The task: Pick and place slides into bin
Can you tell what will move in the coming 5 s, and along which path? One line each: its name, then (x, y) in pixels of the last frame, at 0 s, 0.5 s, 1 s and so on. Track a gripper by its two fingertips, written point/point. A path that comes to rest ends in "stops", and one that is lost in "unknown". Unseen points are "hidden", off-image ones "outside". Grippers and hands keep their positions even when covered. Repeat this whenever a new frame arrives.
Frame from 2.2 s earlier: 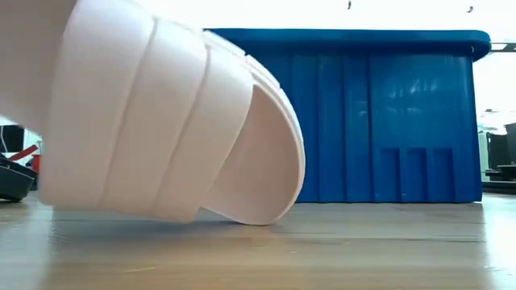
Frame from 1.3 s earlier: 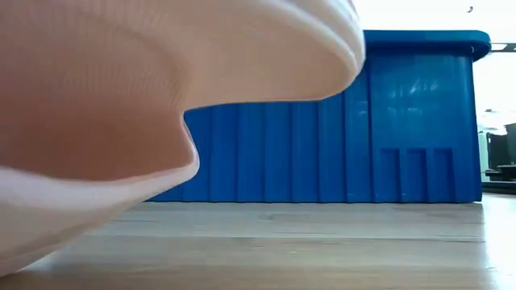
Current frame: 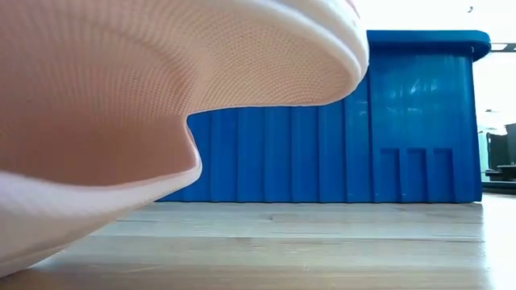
pink slide sandal: (135, 108) (135, 108) (135, 108) (135, 108) (135, 108) (135, 108) (140, 112) (144, 116) (152, 121) (160, 126) (169, 134)

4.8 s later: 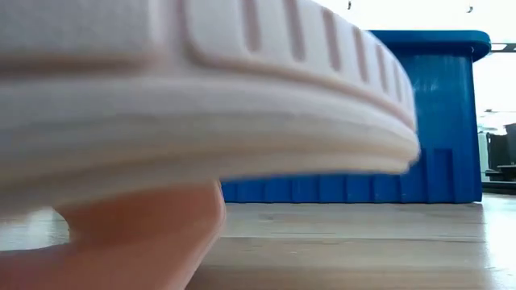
pink slide sandal: (165, 129) (174, 142) (183, 158) (186, 170) (160, 130) (121, 90) hidden hidden hidden (302, 12) (287, 26)
left gripper: outside outside (48, 41)/(19, 127) (60, 56)/(27, 143) (50, 36)/(24, 105) outside outside outside outside outside (282, 22)/(278, 34)

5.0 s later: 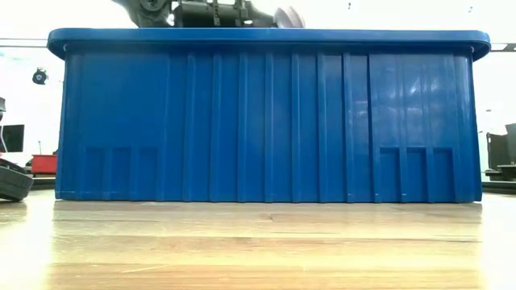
pink slide sandal: (287, 26) (279, 32) (272, 39) hidden hidden hidden hidden hidden hidden hidden hidden
left gripper: (282, 22)/(278, 34) (268, 33)/(262, 44) (254, 44)/(246, 55) (253, 75)/(241, 80) (252, 86)/(239, 90) (252, 90)/(239, 94) (252, 93)/(239, 97) (256, 95)/(232, 99) (260, 97)/(226, 101) (240, 66)/(215, 69) (221, 35)/(204, 37)

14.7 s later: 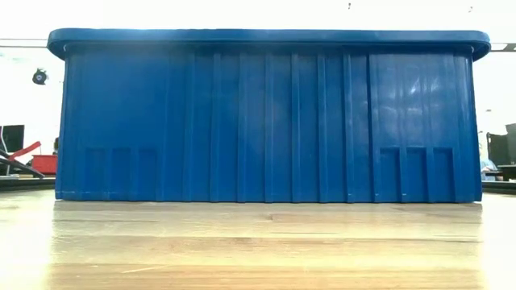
black slide sandal: hidden hidden hidden (239, 12) hidden hidden hidden (216, 39) (216, 36) (219, 43) hidden
left gripper: outside outside outside (198, 4)/(184, 10) (211, 40)/(199, 44) (222, 58)/(209, 61) (213, 45)/(201, 48) (207, 29)/(194, 33) (206, 27)/(193, 31) (205, 31)/(193, 33) outside
right gripper: outside outside outside outside outside (272, 23)/(284, 28) (253, 38)/(264, 42) (255, 50)/(268, 52) (260, 58)/(274, 60) (263, 63)/(277, 65) (267, 68)/(284, 70)

